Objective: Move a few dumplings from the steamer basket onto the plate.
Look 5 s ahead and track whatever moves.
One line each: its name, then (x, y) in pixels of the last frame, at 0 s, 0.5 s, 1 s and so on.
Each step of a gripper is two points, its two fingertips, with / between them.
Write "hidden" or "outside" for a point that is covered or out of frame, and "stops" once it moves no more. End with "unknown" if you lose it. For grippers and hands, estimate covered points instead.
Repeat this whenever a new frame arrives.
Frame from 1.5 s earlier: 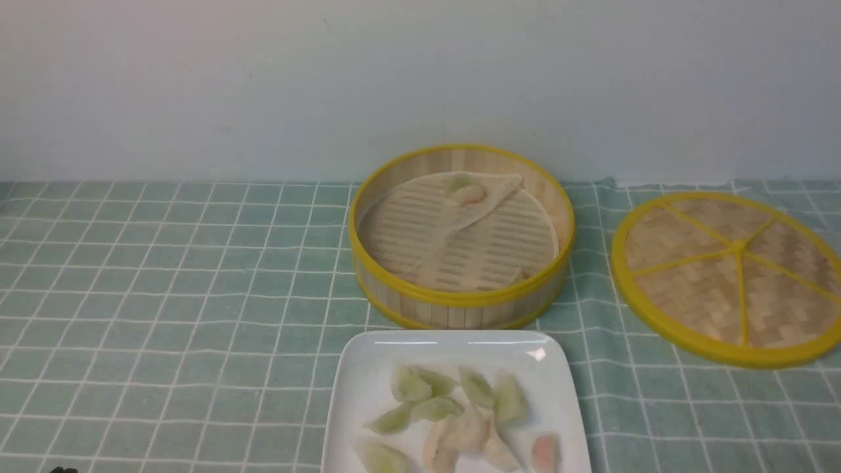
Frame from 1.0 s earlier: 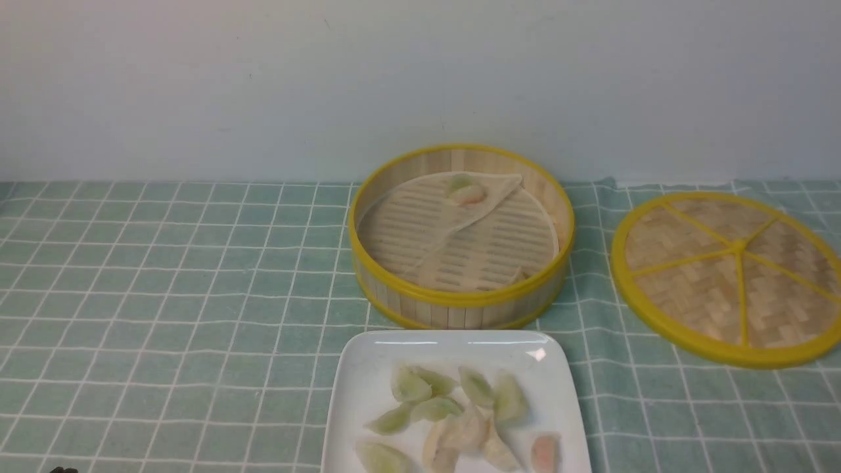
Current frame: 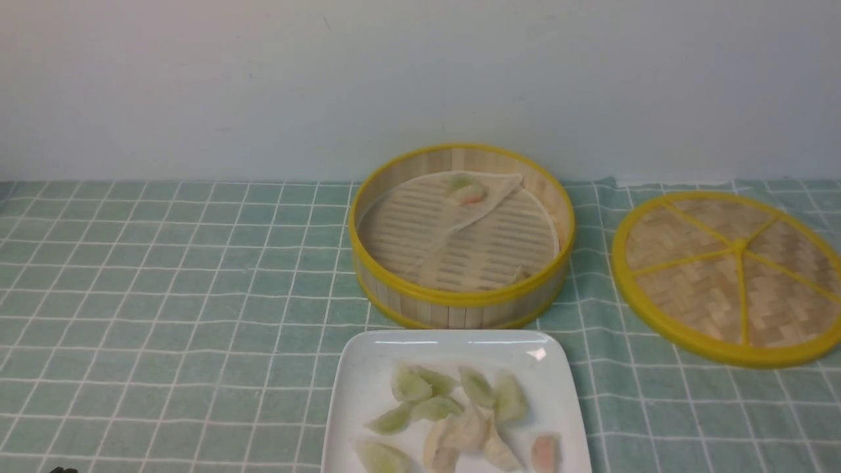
pale pink dumpling: (468, 194) (468, 194) (468, 194) (468, 194) hidden hidden hidden hidden (493, 322) (470, 399) (469, 400)
robot's right gripper: outside outside (591, 74)/(592, 74) (486, 132)/(490, 129) (468, 195)/(488, 179) (459, 196)/(483, 176) (474, 196)/(484, 186) (478, 121)/(492, 115) (469, 354)/(482, 343) (440, 362)/(475, 338) (450, 157)/(487, 136)

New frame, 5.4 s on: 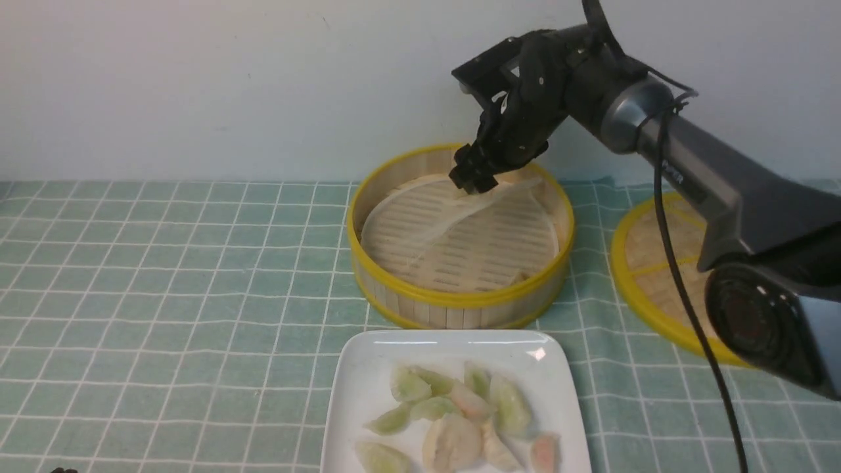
green dumpling: (472, 188) hidden hidden (464, 208) hidden hidden hidden (488, 134) (514, 333) (515, 408) (507, 403)
robot's right gripper: (468, 184)/(498, 164) (458, 195)/(485, 173) (472, 188)/(477, 184) (466, 61)/(467, 61) (457, 186)/(466, 179) (442, 216)/(470, 189) (476, 205)/(484, 198) (464, 130)/(475, 124) (498, 321)/(510, 314) (482, 418)/(511, 398) (539, 248)/(542, 246)

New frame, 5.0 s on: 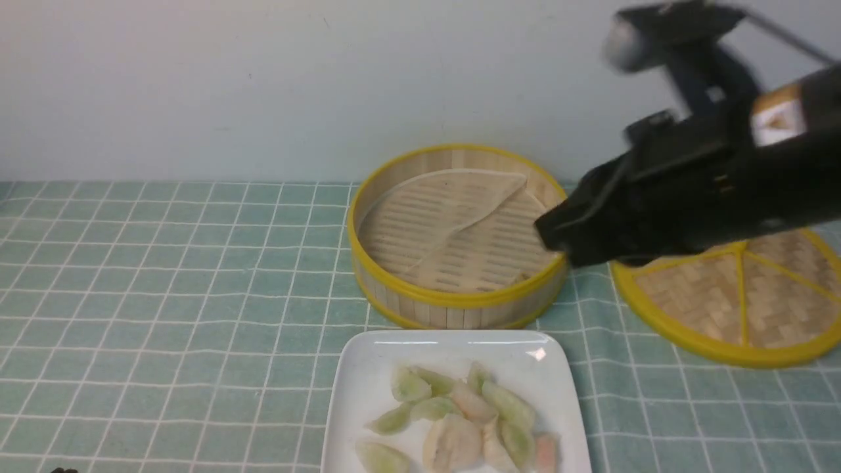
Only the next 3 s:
robot's right gripper: (539, 248)/(542, 246) outside outside outside outside outside outside

